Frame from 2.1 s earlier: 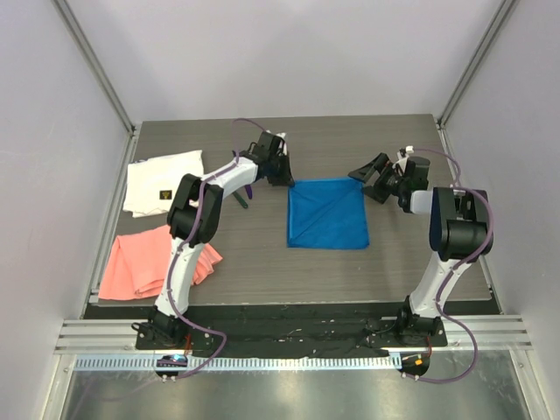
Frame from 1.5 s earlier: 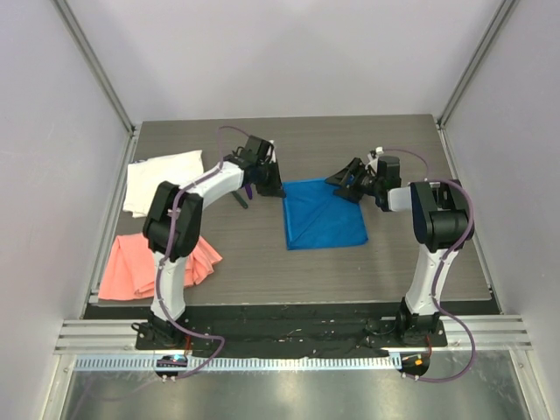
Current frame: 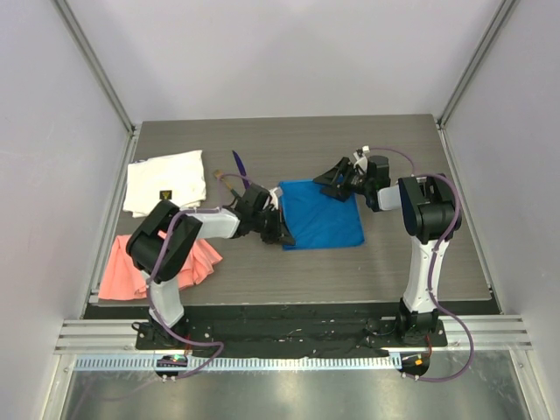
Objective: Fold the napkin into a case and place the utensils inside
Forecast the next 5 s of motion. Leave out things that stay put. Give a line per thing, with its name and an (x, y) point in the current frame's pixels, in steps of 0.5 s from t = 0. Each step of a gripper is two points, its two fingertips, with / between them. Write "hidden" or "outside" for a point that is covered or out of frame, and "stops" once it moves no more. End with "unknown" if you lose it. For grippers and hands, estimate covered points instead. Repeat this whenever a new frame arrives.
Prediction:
robot's left gripper: (294, 243)/(294, 243) (287, 249)/(287, 249) (294, 222)/(294, 222) (281, 252)/(281, 252) (281, 235)/(285, 233) (289, 230)/(289, 230) (268, 250)/(270, 250) (271, 240)/(282, 236) (253, 218)/(265, 212) (230, 209)/(242, 202) (230, 214)/(242, 207)
robot's right gripper: (315, 182)/(322, 191) (315, 181)/(322, 190) (315, 181)/(322, 190) (315, 182)/(322, 190) (315, 182)/(322, 190) (315, 182)/(322, 190) (315, 181)/(324, 190) (327, 176)/(351, 182) (308, 238)/(324, 216) (321, 260)/(321, 241) (321, 255)/(320, 238)

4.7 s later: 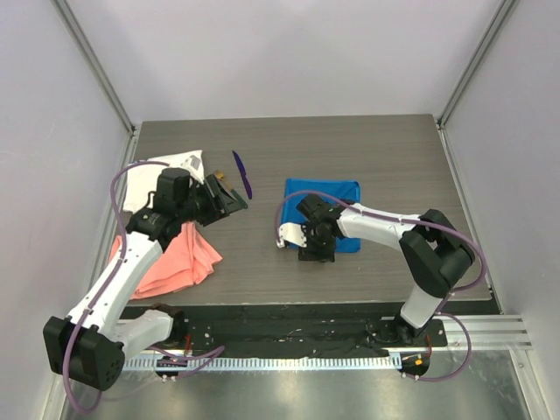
robot's left gripper: (228, 212)/(241, 205) (231, 215)/(243, 208) (232, 217)/(244, 211) (232, 222)/(245, 215) (239, 241)/(253, 232) (246, 245)/(259, 236) (256, 250)/(270, 241) (262, 218)/(276, 209) (234, 208)/(248, 195) (229, 206)/(242, 193) (229, 207)/(242, 194)
robot's right gripper: (322, 260)/(321, 243) (321, 251)/(320, 234) (321, 251)/(320, 241) (318, 247)/(318, 247) (314, 249)/(314, 249) (311, 252)/(311, 252) (322, 257)/(322, 254) (316, 242)/(330, 216) (276, 239)/(303, 235) (276, 250)/(292, 248) (283, 254)/(294, 252)

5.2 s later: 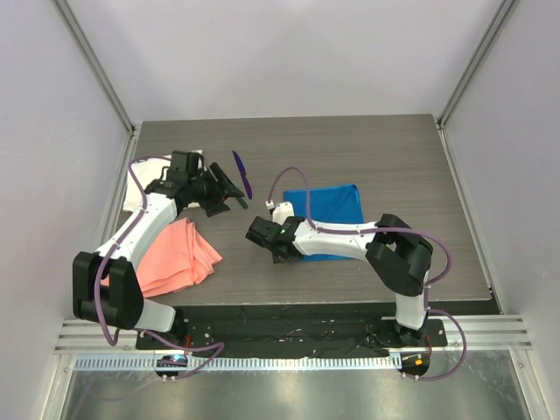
blue napkin: (325, 223) (325, 223) (326, 223) (329, 221) (328, 223) (327, 224) (327, 224) (327, 224) (324, 225) (275, 230) (226, 234)
robot's left gripper: (229, 207)/(242, 194) (228, 208)/(241, 195) (236, 211)/(251, 196) (271, 219)/(286, 205) (276, 213)/(290, 202) (281, 207)/(292, 198) (283, 206)/(293, 198) (286, 203)/(292, 197) (285, 200)/(285, 200) (262, 190)/(262, 190) (214, 186)/(214, 186)
robot's right gripper: (284, 256)/(295, 254) (288, 258)/(295, 256) (291, 256)/(291, 256) (301, 253)/(301, 253) (299, 248)/(299, 248) (300, 247)/(300, 247) (301, 243)/(301, 243) (301, 242)/(301, 242) (302, 244)/(302, 244) (262, 263)/(262, 263) (204, 275)/(204, 275)

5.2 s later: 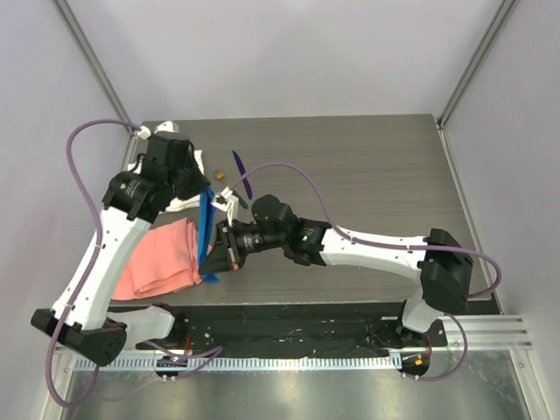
blue napkin: (207, 236) (249, 241) (287, 239) (298, 230) (301, 227) stops
robot's left gripper: (209, 182)/(210, 182) (287, 206)/(288, 206) (317, 201)/(317, 201) (330, 198)/(330, 198) (326, 188)/(349, 184) (322, 170)/(332, 169) (327, 215)/(328, 215) (319, 238)/(319, 238) (314, 228)/(314, 228) (299, 238)/(299, 238) (290, 235)/(290, 235)
robot's right gripper: (201, 272)/(201, 272) (294, 272)/(294, 272) (323, 263)/(323, 263) (333, 265)/(336, 266) (340, 255)/(356, 262) (352, 219)/(365, 225) (345, 192)/(345, 192) (339, 192)/(339, 192) (338, 189)/(341, 190) (335, 187)/(340, 188) (330, 186)/(331, 186)

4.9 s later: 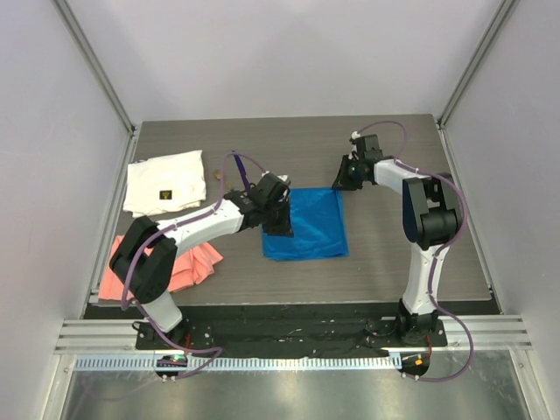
robot's left gripper: (292, 235)/(292, 235) (287, 236)/(288, 236) (286, 236)/(287, 236) (316, 199)/(325, 198) (335, 189)/(345, 192) (330, 186)/(338, 191) (334, 184)/(342, 188) (337, 184)/(344, 187) (340, 188)/(341, 188) (340, 189)/(340, 189) (346, 184)/(346, 184)
robot's right gripper: (333, 188)/(335, 188) (331, 183)/(331, 183) (337, 185)/(337, 185) (343, 188)/(349, 192) (346, 196)/(346, 196) stops

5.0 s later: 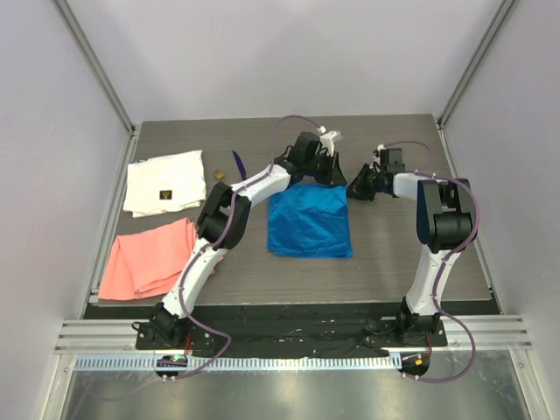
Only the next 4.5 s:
robot's left gripper: (347, 184)/(347, 184) (344, 189)/(344, 189) (343, 187)/(345, 187) (333, 177)/(349, 176) (293, 201)/(299, 199) (296, 254)/(298, 254) (294, 262)/(296, 262) (277, 248)/(280, 248) (264, 233)/(278, 234) (276, 240)/(290, 238)
robot's right gripper: (343, 195)/(343, 195) (347, 192)/(347, 192) (348, 195)/(348, 195) (346, 203)/(347, 203) (335, 224)/(335, 225) (340, 238)/(340, 238) (346, 242)/(346, 242) (348, 239)/(348, 239) (348, 239)/(348, 239) (351, 234)/(354, 235)

